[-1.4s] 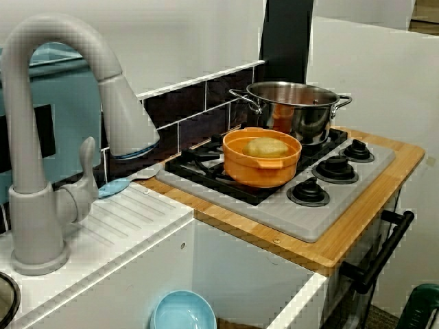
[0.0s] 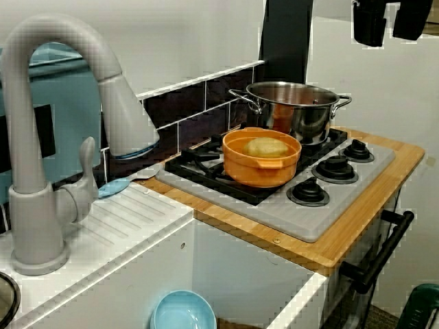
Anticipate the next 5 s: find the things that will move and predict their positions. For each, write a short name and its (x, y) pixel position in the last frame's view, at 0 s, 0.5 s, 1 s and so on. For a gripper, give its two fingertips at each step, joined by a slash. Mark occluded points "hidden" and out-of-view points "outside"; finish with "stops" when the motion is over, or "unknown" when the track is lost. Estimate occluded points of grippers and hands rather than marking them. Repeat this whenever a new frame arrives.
toy chicken drumstick: (264, 149) (264, 149) (264, 149) (264, 149) (264, 149) (264, 149) (264, 149) (264, 149) (264, 149) (264, 149) (272, 157)
black robot gripper: (372, 45)/(407, 38) (347, 58)/(384, 53) (321, 70)/(360, 69) (292, 87)/(331, 87) (278, 101)/(315, 99) (285, 109)/(320, 105) (292, 117)/(325, 110) (292, 119)/(324, 111) (292, 131)/(323, 123) (291, 142)/(323, 134) (295, 153)/(321, 147)

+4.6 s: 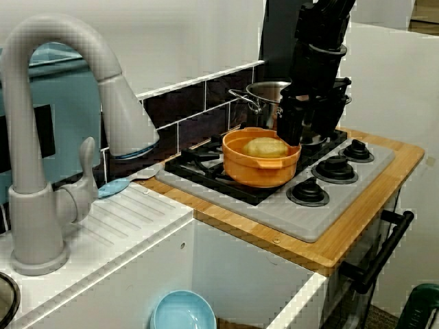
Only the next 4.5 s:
orange pot: (262, 158) (268, 164) (274, 169) (279, 172) (280, 158) (280, 138) (276, 89) (252, 71) (214, 72) (176, 74)
toy chicken drumstick: (264, 149) (274, 159) (283, 169) (291, 174) (290, 160) (288, 139) (285, 89) (260, 70) (222, 70) (183, 71)
black robot gripper: (291, 145)/(322, 136) (296, 155)/(320, 149) (302, 166)/(318, 162) (307, 171)/(316, 169) (307, 155)/(316, 152) (306, 131)/(315, 129) (300, 82)/(309, 79) (277, 63)/(286, 61) (242, 66)/(251, 64) (207, 69)/(216, 67)

